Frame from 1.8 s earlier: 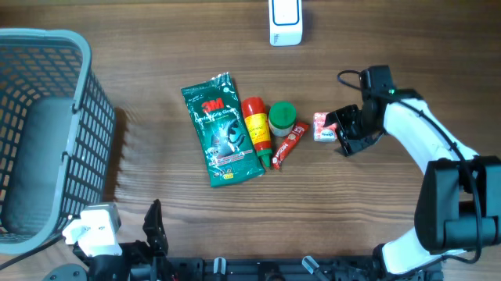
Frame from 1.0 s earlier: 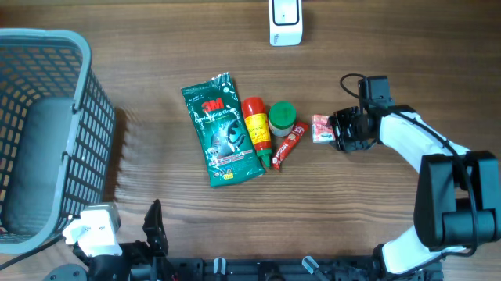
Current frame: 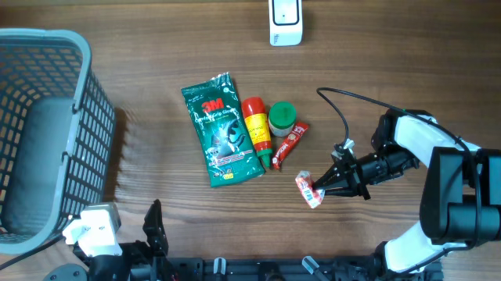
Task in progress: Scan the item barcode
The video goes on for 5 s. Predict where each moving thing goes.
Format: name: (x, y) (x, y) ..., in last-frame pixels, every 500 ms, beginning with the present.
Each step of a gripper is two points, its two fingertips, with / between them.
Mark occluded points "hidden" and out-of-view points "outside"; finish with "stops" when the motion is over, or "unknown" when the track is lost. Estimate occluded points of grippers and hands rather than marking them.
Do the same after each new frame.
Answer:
small red and white packet: (310, 189) (310, 189) (334, 148) (323, 69) (301, 19) (296, 5) hidden (496, 88) (486, 110) (483, 116) (483, 116)
robot's right gripper: (315, 189)/(316, 191) (315, 188)/(315, 189) (335, 179)/(336, 179) (342, 57)/(343, 57) (309, 14)/(311, 13) (306, 0)/(307, 0) outside outside (487, 112)/outside (410, 70)/(422, 107) (273, 103)/(310, 106)

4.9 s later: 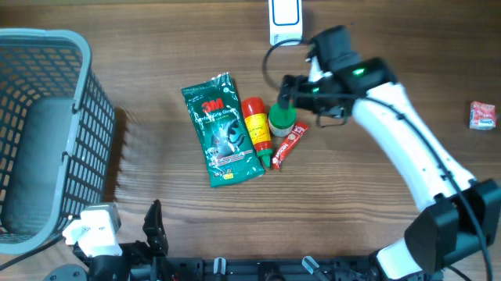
jar with green lid: (282, 119) (299, 119) (315, 119) (329, 119) (329, 120) (330, 124) (332, 126) (331, 126) (329, 128) (328, 129) (326, 135)
red Nescafe stick sachet: (290, 145) (292, 148) (295, 151) (297, 153) (297, 153) (297, 153) (297, 153) (297, 153) (297, 154) (297, 157) (298, 159)
robot's right gripper: (279, 99)/(316, 106) (272, 121)/(299, 122) (314, 123)/(345, 124) (314, 103)/(342, 131) (325, 105)/(334, 133) (318, 124)/(344, 130) (316, 105)/(354, 119) (328, 103)/(336, 138) (324, 118)/(331, 144) (308, 135)/(341, 137) (318, 112)/(346, 139)

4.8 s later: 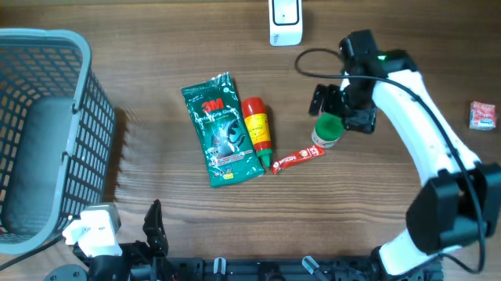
jar with green lid: (327, 130) (325, 142) (322, 154) (316, 166) (299, 178) (297, 169) (296, 142) (295, 116) (292, 64) (290, 14) (351, 10)
robot's right gripper: (313, 114)/(349, 128) (317, 119)/(340, 147) (309, 135)/(327, 150) (302, 164)/(326, 174) (280, 181)/(306, 186) (280, 180)/(305, 185) (279, 178)/(304, 183) (283, 139)/(306, 145) (278, 31)/(302, 32) (279, 7)/(302, 3) outside

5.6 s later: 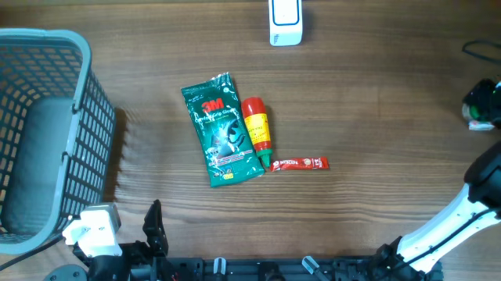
jar with green lid: (478, 111) (466, 115) (455, 120) (450, 127) (453, 127) (448, 126) (450, 128) stops
red sauce bottle with yellow label and green cap: (258, 130) (258, 130) (258, 130) (258, 130) (258, 130) (258, 130) (270, 130) (302, 130) (315, 132) (341, 134) (344, 140)
red Nescafe stick sachet: (299, 164) (299, 164) (299, 164) (299, 164) (299, 164) (299, 164) (303, 164) (318, 165) (325, 170) (335, 178) (335, 178)
robot's right gripper: (468, 101)/(489, 116) (460, 89)/(483, 108) (459, 78)/(485, 98) (437, 33)/(455, 59) (260, 99)/(292, 98) (249, 122)/(281, 114) (268, 126)/(299, 122) (291, 121)/(316, 125) (310, 136)/(332, 141) (334, 127)/(355, 135) (311, 132)/(328, 136)

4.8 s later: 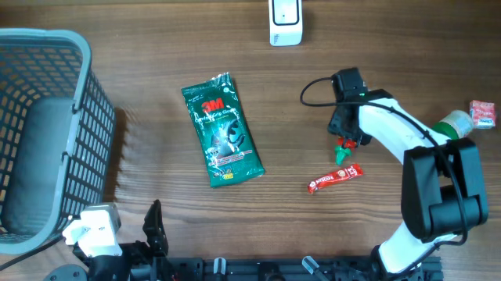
red sauce bottle with yellow label and green cap: (348, 133) (338, 150) (328, 168) (323, 180) (298, 212) (312, 241) (308, 233) (303, 225) (299, 219) stops
robot's right gripper: (340, 129)/(357, 135) (292, 149)/(306, 155) (299, 167)/(314, 174) (311, 184)/(329, 191) (288, 217)/(308, 221) (302, 247)/(322, 250) (297, 238)/(317, 241) (294, 228)/(320, 234) (286, 185)/(322, 192) (323, 133)/(362, 147) (353, 167)/(387, 194)

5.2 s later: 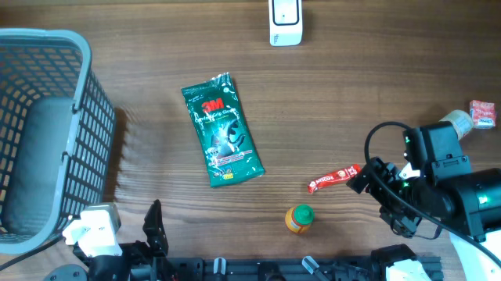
red sauce bottle with yellow label and green cap: (299, 219) (299, 219) (299, 219) (299, 219) (298, 216) (294, 192) (296, 168) (312, 144) (315, 145) (311, 139) (311, 138)
robot's right gripper: (349, 183)/(380, 212) (358, 215)/(383, 241) (285, 193)/(317, 212) (279, 209)/(315, 230) (286, 209)/(310, 230) (290, 213)/(304, 224) (291, 154)/(306, 163) (307, 141)/(322, 149) (310, 143)/(326, 150) (299, 134)/(331, 143) (369, 79)/(393, 115)

